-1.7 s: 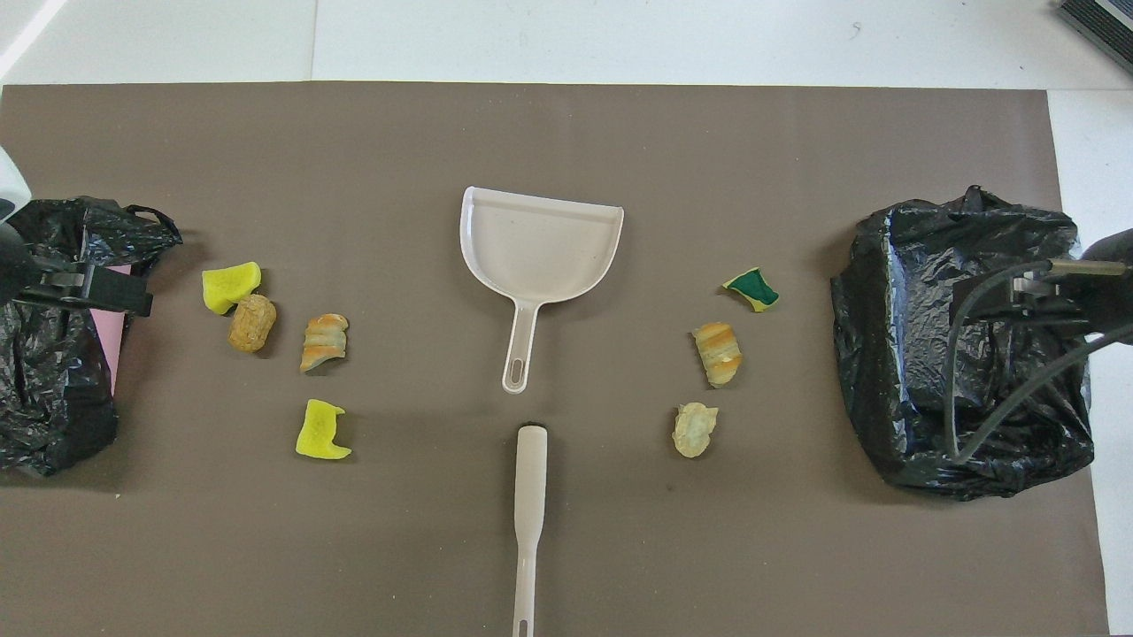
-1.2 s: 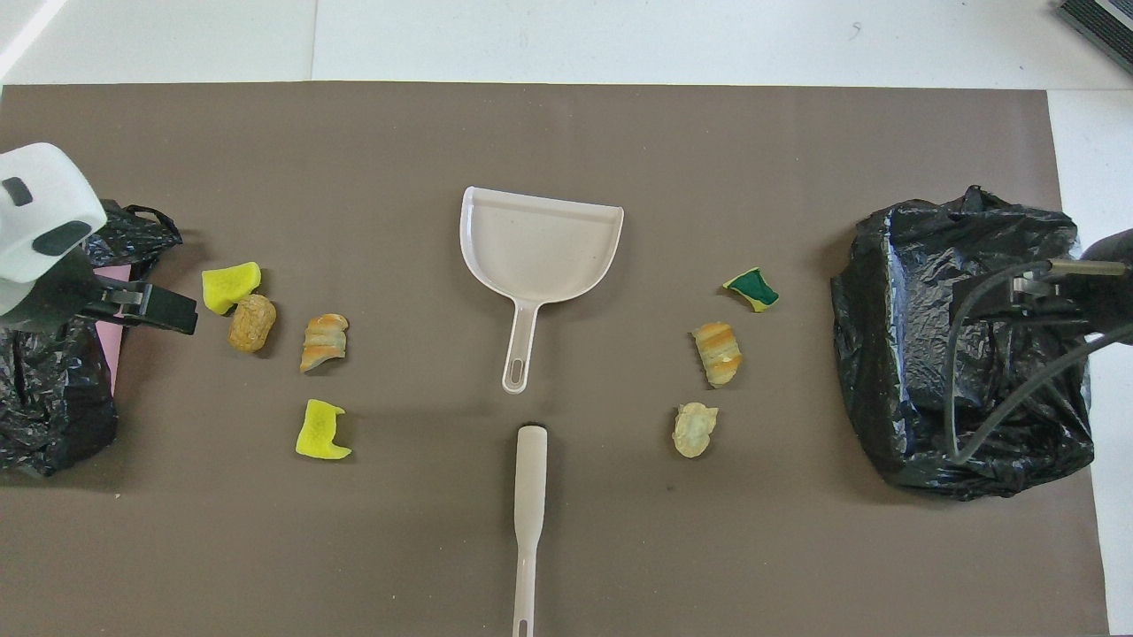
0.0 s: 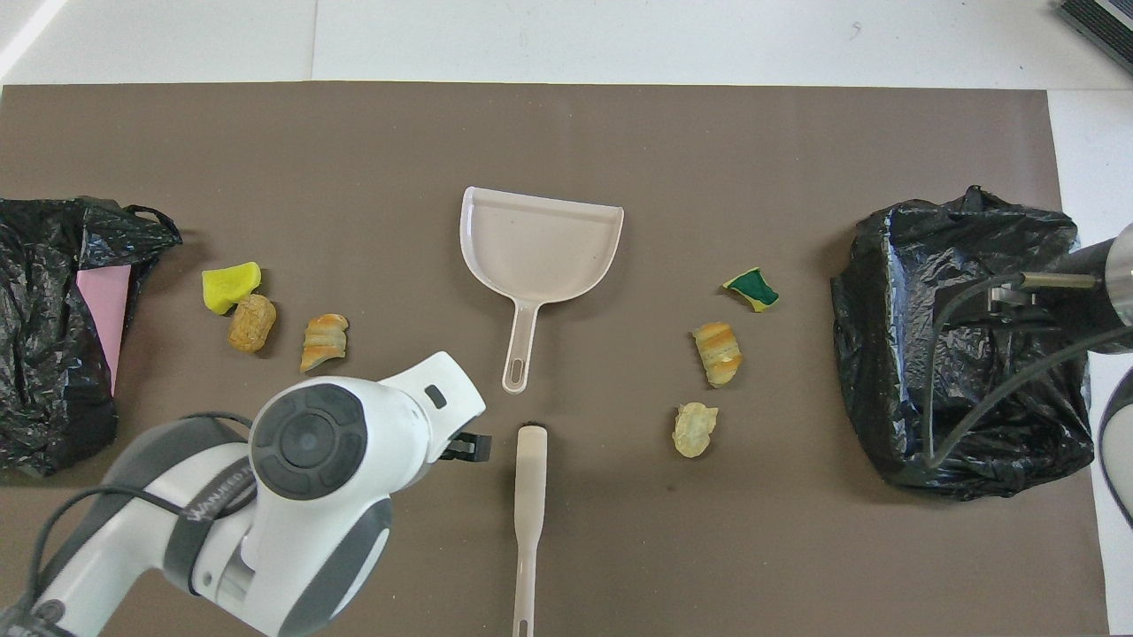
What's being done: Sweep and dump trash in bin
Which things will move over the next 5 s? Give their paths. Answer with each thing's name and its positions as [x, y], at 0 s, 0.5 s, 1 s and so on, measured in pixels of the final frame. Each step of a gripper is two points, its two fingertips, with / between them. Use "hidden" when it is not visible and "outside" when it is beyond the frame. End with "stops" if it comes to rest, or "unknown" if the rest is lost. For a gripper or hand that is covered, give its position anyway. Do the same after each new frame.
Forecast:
beige dustpan: [538, 260] [538, 260] [538, 260] [538, 260] [538, 260] [542, 258] [556, 244] [555, 242] [535, 253] [531, 283] [534, 322]
beige hand brush: [528, 526] [528, 526] [528, 526] [525, 526] [485, 508] [413, 467] [324, 409] [226, 353] [171, 334] [200, 335] [292, 341]
yellow sponge piece: [230, 285] [230, 285] [230, 285] [230, 285] [230, 285] [230, 285] [230, 285] [230, 285] [230, 285] [257, 283] [333, 285]
brown nugget: [251, 322] [251, 322] [251, 322] [251, 322] [251, 322] [251, 322] [251, 322] [251, 322] [251, 322] [264, 324] [331, 329]
striped croissant piece: [324, 341] [324, 341] [324, 341] [324, 341] [324, 341] [324, 341] [324, 341] [324, 341] [324, 341] [324, 341] [370, 349]
robot's left gripper: [468, 442]/[395, 432] [564, 531]/[494, 524] [568, 583]/[500, 575] [537, 578]/[514, 576] [497, 559]/[479, 558] [431, 516]/[413, 517] [344, 455]/[324, 457] [228, 388]/[208, 389] [165, 376]/[146, 378] [202, 378]/[183, 379] [297, 380]/[279, 382]
robot's right gripper: [1036, 330]/[937, 319] [888, 302]/[801, 293] [684, 320]/[610, 308] [567, 343]/[502, 331] [552, 338]/[489, 327] [540, 332]/[506, 327] [556, 313]/[535, 309] [570, 315]/[548, 316] [583, 305]/[564, 317] [591, 298]/[582, 319] [609, 308]/[608, 330]

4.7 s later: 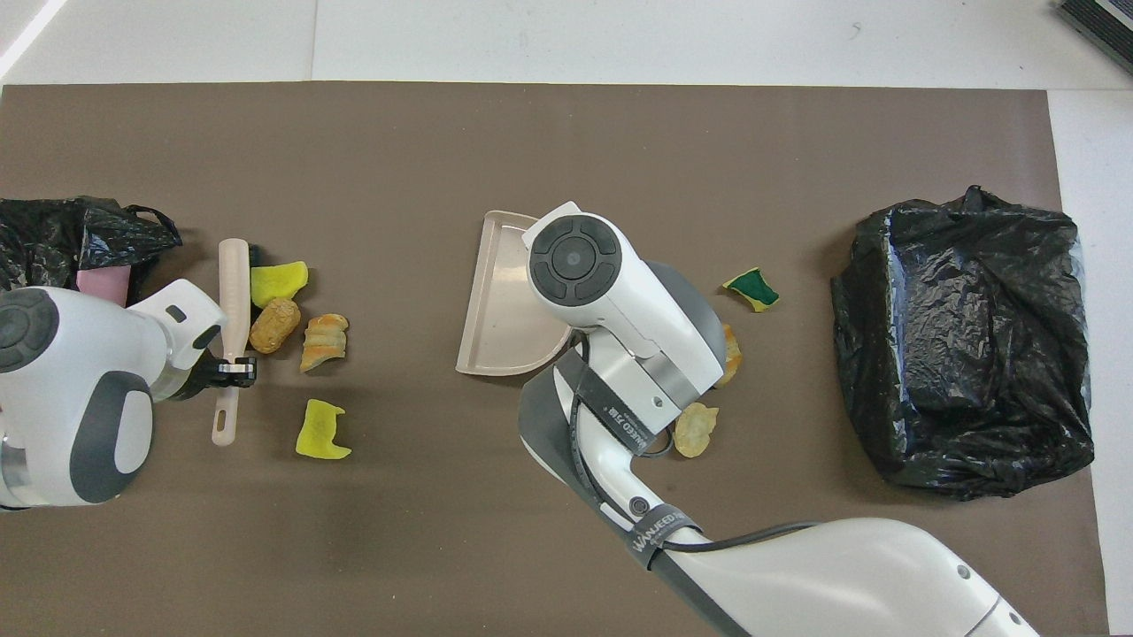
beige dustpan: [536, 303] [533, 337] [528, 350] [526, 352] [525, 353] [523, 355] [521, 357] [521, 357] [521, 357] [517, 356] [534, 319]
beige hand brush: [232, 334] [341, 347] [460, 391] [426, 400] [345, 451] [333, 472] [338, 482] [429, 451] [459, 441] [402, 416] [393, 415]
yellow sponge piece: [278, 281] [379, 288] [500, 323] [522, 316] [525, 316] [522, 318] [519, 320] [519, 320] [521, 322] [514, 321] [537, 281]
curved yellow sponge piece: [320, 430] [320, 430] hidden hidden hidden hidden [355, 403] [451, 353] [485, 338] [468, 332] [483, 290]
brown nugget: [274, 326] [379, 333] [497, 367] [510, 362] [511, 361] [507, 363] [505, 364] [505, 364] [512, 372] [507, 364] [524, 326]
striped croissant piece: [324, 341] [407, 355] [520, 393] [530, 392] [531, 392] [528, 394] [526, 396] [526, 396] [526, 396] [524, 393] [540, 364]
robot's left gripper: [240, 377]/[222, 378] [358, 388]/[340, 390] [473, 434]/[456, 434] [459, 436]/[441, 439] [352, 499]/[331, 507] [326, 566]/[307, 578] [367, 516]/[350, 525] [441, 486]/[423, 489] [472, 482]/[454, 483] [412, 456]/[394, 458] [406, 455]/[388, 457]
robot's right gripper: [608, 296]/[604, 318] [610, 321]/[610, 343] [606, 333]/[607, 355] [605, 334]/[606, 356] [605, 335]/[605, 357] [600, 335]/[601, 357] [598, 337]/[599, 359] [598, 338]/[599, 360] [598, 338]/[599, 360] [595, 336]/[596, 358] [615, 313]/[614, 336]

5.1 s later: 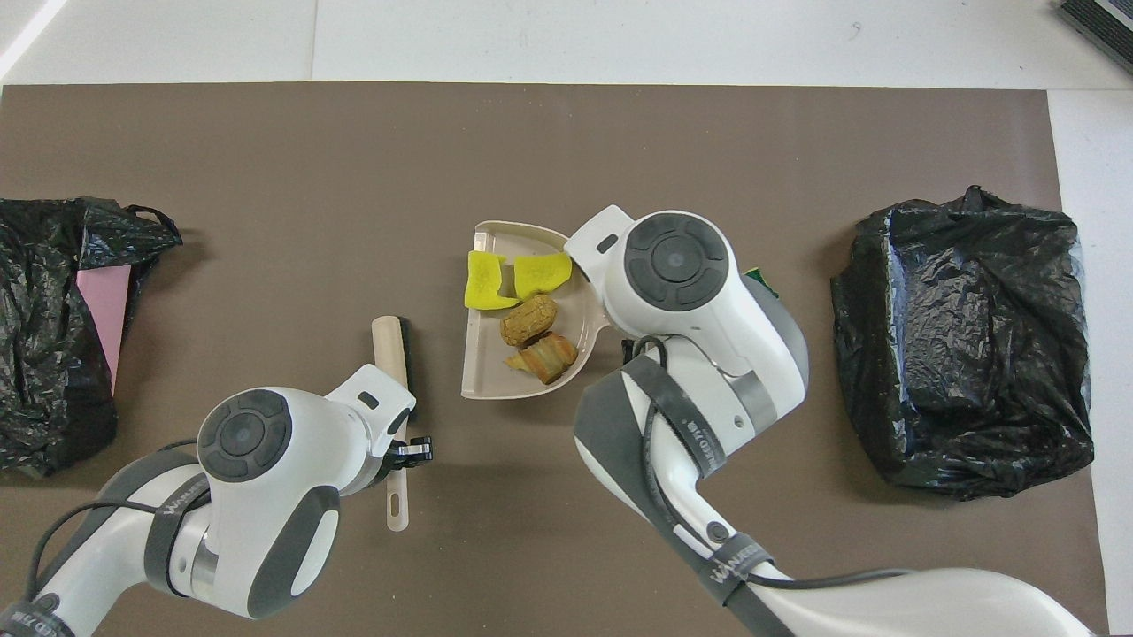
beige dustpan: [538, 311] [673, 304] [825, 318] [995, 343] [1048, 358] [1042, 349] [1053, 362] [1087, 370] [1089, 373] [1098, 373] [1085, 362]
beige hand brush: [393, 416] [454, 467] [487, 508] stops
yellow sponge piece: [542, 273] [673, 260] [819, 271] [986, 294] [1033, 312] [1024, 303] [1006, 329] [1037, 339] [1006, 354] [997, 361] [997, 349]
curved yellow sponge piece: [487, 281] [620, 275] [767, 292] [936, 319] [981, 337] [963, 326] [928, 333] [942, 325] stops
brown nugget: [528, 318] [662, 313] [813, 328] [984, 350] [1031, 367] [1009, 359] [938, 381] [931, 373] stops
striped croissant piece: [544, 357] [680, 355] [834, 369] [1002, 387] [1052, 401] [1031, 395] [956, 423] stops
robot's left gripper: [408, 456]/[390, 459] [475, 511]/[457, 514] [506, 554]/[486, 558] [483, 453]/[424, 473] [380, 359]/[312, 379] [284, 298]/[207, 311] [211, 276]/[126, 286] [175, 280]/[83, 289] [179, 282]/[88, 288] [172, 278]/[79, 284] [172, 286]/[77, 288]
robot's right gripper: [630, 304]/[629, 327] [778, 284]/[779, 311] [941, 291]/[946, 318] [1113, 312]/[1118, 337] outside outside outside outside outside outside outside

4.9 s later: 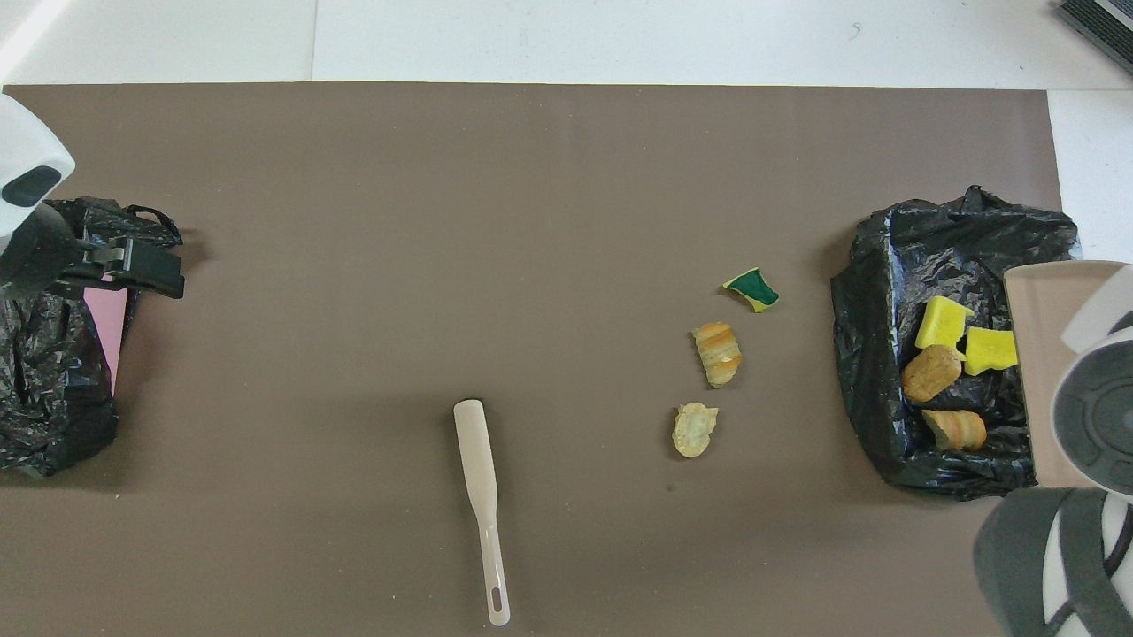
beige dustpan: [1098, 368] [979, 311] [772, 260] [628, 224] [545, 243] [496, 257] stops
robot's left gripper: [171, 285]/[76, 287] [169, 295]/[74, 293] [160, 290]/[66, 286] [160, 292]/[66, 284] [161, 293]/[68, 284] [161, 296]/[69, 283] [163, 297]/[71, 284] [168, 299]/[77, 285] [234, 286]/[150, 268] [382, 295]/[309, 276] [491, 331]/[424, 319]
robot's right gripper: outside [1131, 312]/[1123, 345] [885, 306]/[865, 330] [678, 296]/[654, 307] [544, 313]/[521, 317] [503, 331]/[481, 332] [498, 332]/[476, 332] [508, 327]/[457, 328] [519, 415]/[453, 419] [517, 530]/[452, 540] [514, 562]/[459, 572]

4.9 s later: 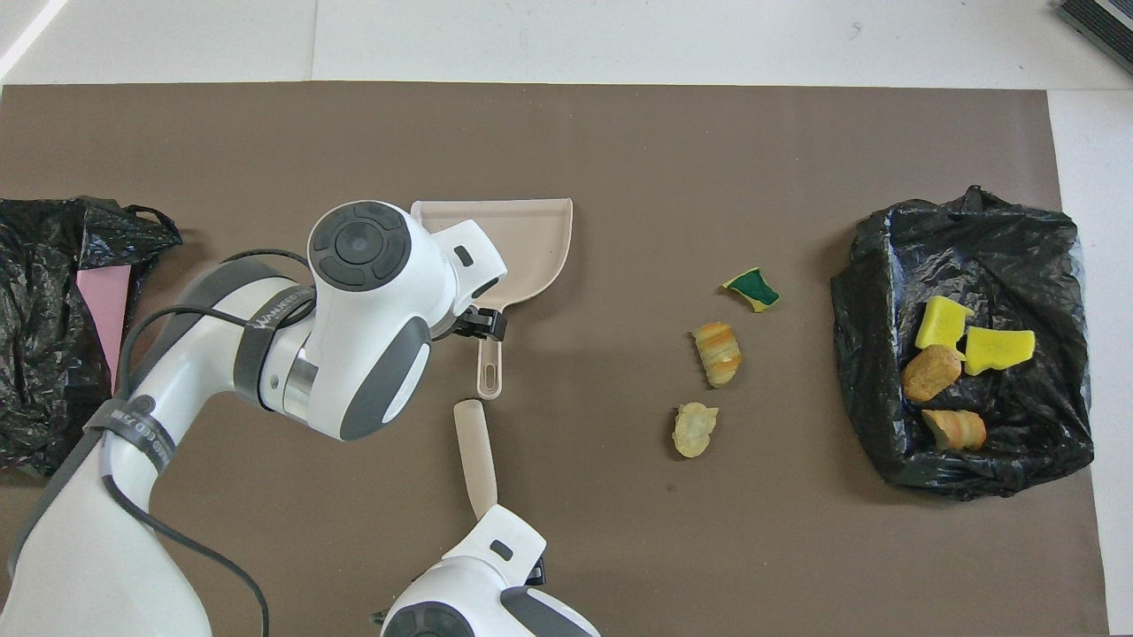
beige dustpan: [492, 262] [493, 262] [489, 257] [425, 248] [349, 239] [335, 258] [408, 319] [475, 368] [492, 378] [495, 380] [487, 372]
beige hand brush: [483, 504] [483, 504] [483, 504] [532, 485] [591, 462] [669, 466] [723, 475] [706, 484] [664, 455] [591, 471] [559, 464]
striped croissant piece: [717, 352] [717, 352] [717, 352] [717, 352] [717, 352] [717, 352] [717, 352] [717, 352] [711, 336] stops
pale pastry piece: [694, 428] [694, 428] [694, 428] [694, 428] [694, 428] [694, 428] [694, 428] [693, 428] [655, 401] [572, 413] [533, 413]
robot's left gripper: [483, 329]/[416, 316] [512, 340]/[458, 334] [487, 334]/[465, 332] [391, 296]/[368, 291] [282, 317]/[261, 304] [250, 330]/[236, 311] [307, 353]/[301, 332] [374, 384]/[372, 361] [401, 401]/[399, 378] [402, 400]/[401, 378] [391, 390]/[389, 368]
robot's right gripper: [515, 560]/[458, 570] [514, 563]/[466, 572] [514, 567]/[478, 573] [505, 573]/[486, 576] [580, 538]/[559, 537] [663, 538]/[644, 531] [705, 544]/[687, 534] [683, 550]/[666, 539] [639, 515]/[622, 505] [567, 542]/[549, 535] [556, 542]/[537, 540]

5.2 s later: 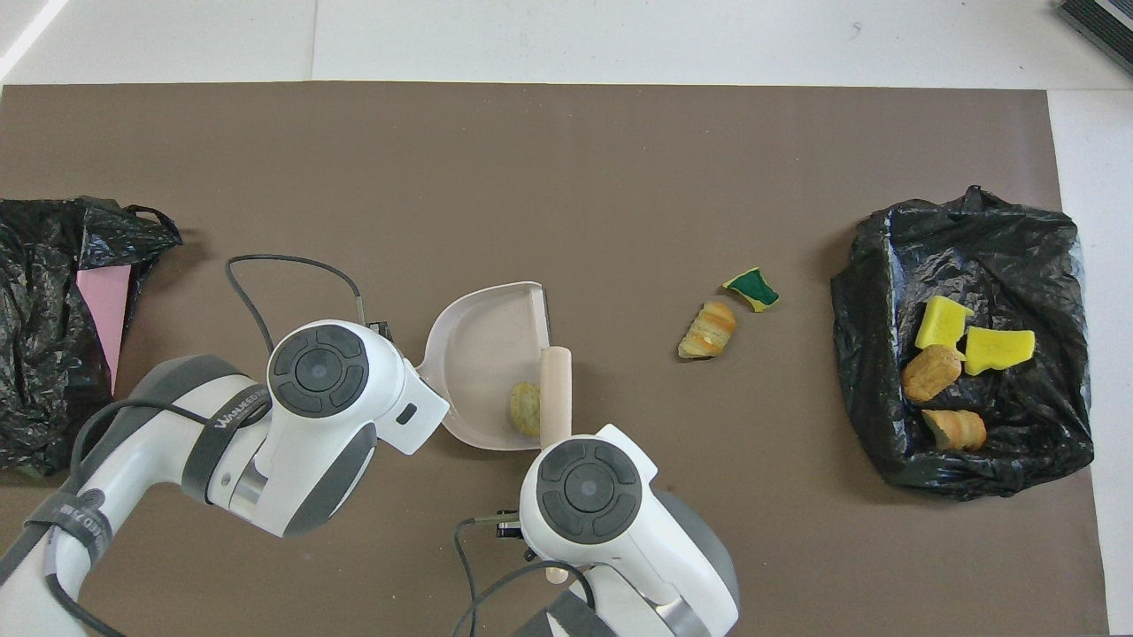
beige dustpan: [483, 368] [480, 363] [481, 360] [491, 359] [497, 365] [502, 380] [506, 383] [497, 371] [439, 335] [360, 297] [262, 280]
beige hand brush: [556, 457] [646, 393] [753, 343] [799, 337] [771, 359] [689, 381] [595, 417] [557, 436] [557, 471] [519, 560] [522, 580]
striped croissant piece: [706, 331] [706, 331] [706, 331] [706, 331] [706, 331] [652, 362] [560, 394] [513, 398] [453, 371] [375, 334] [281, 322]
pale pastry piece: [529, 409] [528, 403] [532, 397] [546, 394] [553, 396] [556, 412] [538, 424] [483, 417] [415, 382] [331, 345] [232, 329]
green and yellow sponge piece: [751, 288] [751, 288] [751, 288] [751, 288] [731, 288] [647, 308] [550, 343] [490, 362] [429, 327] [352, 288] [260, 269]
robot's left gripper: [391, 390]/[388, 368] [384, 388]/[382, 366] [387, 389]/[383, 367] [401, 395]/[396, 373] [410, 406]/[403, 384] [414, 423]/[407, 402] [420, 428]/[413, 407] [416, 415]/[409, 394] [338, 372]/[333, 350] [250, 332]/[246, 308] [123, 310]/[120, 285]
robot's right gripper: [565, 528]/[545, 528] [652, 461]/[632, 462] [785, 395]/[765, 397] [826, 393]/[806, 395] [809, 411]/[790, 414] [707, 437]/[689, 440] [608, 487]/[590, 491] [574, 503]/[555, 506] [563, 552]/[543, 552] outside outside

